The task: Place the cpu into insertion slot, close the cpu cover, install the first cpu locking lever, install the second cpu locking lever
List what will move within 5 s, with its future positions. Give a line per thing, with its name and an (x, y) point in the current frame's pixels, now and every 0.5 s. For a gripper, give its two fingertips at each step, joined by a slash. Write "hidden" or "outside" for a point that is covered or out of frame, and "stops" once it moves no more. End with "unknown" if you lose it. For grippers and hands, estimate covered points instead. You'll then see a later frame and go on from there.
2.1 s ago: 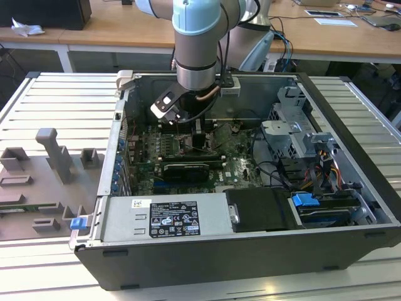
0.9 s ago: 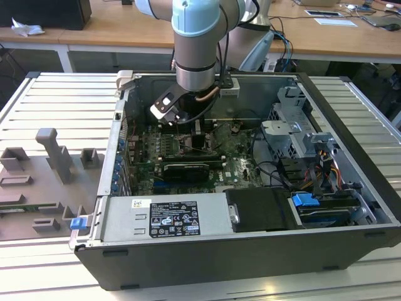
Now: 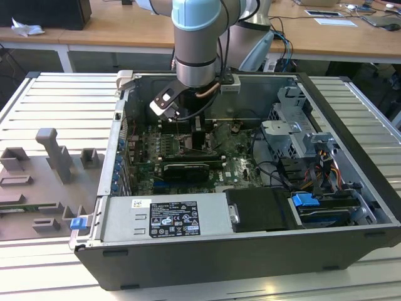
gripper: (197, 152)/(196, 137) (197, 147)/(196, 138) (196, 142)/(196, 142) (196, 141)/(196, 141) (196, 141)/(196, 141) (197, 139)/(197, 139) (197, 137)/(197, 137) (197, 135)/(197, 135) (197, 133)/(197, 133) (200, 126)/(200, 126) (204, 126)/(204, 126)

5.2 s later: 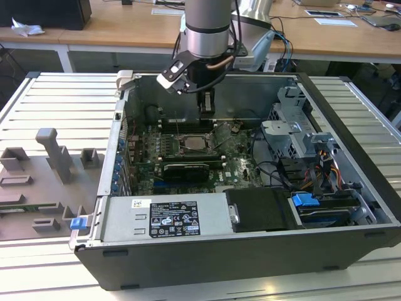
gripper: (204, 126)/(204, 126) (206, 126)/(206, 126) (208, 126)/(208, 126) (210, 126)/(210, 125) (212, 125)/(212, 125) (214, 125)/(214, 125) (216, 125)/(216, 125) (219, 125)/(219, 125) (223, 125)/(223, 125) (227, 125)/(227, 125) (229, 127)/(229, 127)

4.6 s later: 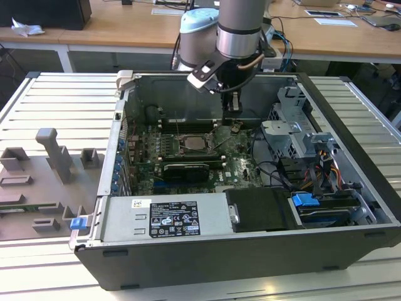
metal cpu cover: (221, 137) (221, 137) (221, 137) (221, 137) (221, 137) (221, 137) (218, 135) (216, 134) (214, 134) (212, 133) (208, 134)
gripper: (227, 125)/(227, 125) (230, 128)/(230, 128) (234, 128)/(234, 128) (237, 129)/(237, 129) (238, 130)/(238, 130) (236, 131)/(236, 131) (233, 131)/(233, 131) (229, 131)/(229, 131) (225, 131)/(225, 131) (221, 131)/(221, 131) (216, 131)/(216, 131)

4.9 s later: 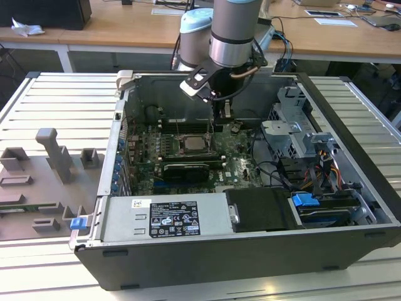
metal cpu cover: (210, 133) (200, 140) (195, 144) stops
gripper: (216, 131)/(216, 131) (212, 131)/(212, 131) (208, 132)/(208, 132) (201, 134)/(201, 134) (200, 134)/(200, 134) (199, 134)/(199, 134) (199, 134)/(199, 134) (199, 134)/(199, 134) (199, 132)/(199, 132) (200, 129)/(200, 129) (200, 119)/(200, 119)

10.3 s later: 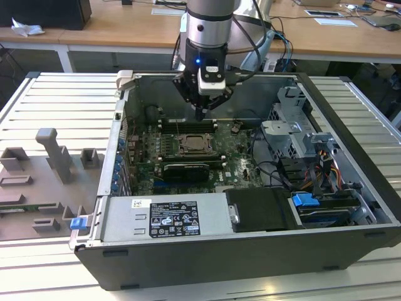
gripper: (200, 120)/(199, 120) (199, 120)/(199, 120) (199, 120)/(199, 120) (195, 120)/(195, 120) (194, 121)/(194, 121) (194, 121)/(194, 121) (195, 122)/(195, 122) (188, 123)/(188, 123) (180, 125)/(180, 125) (172, 126)/(172, 126) (170, 125)/(170, 125)

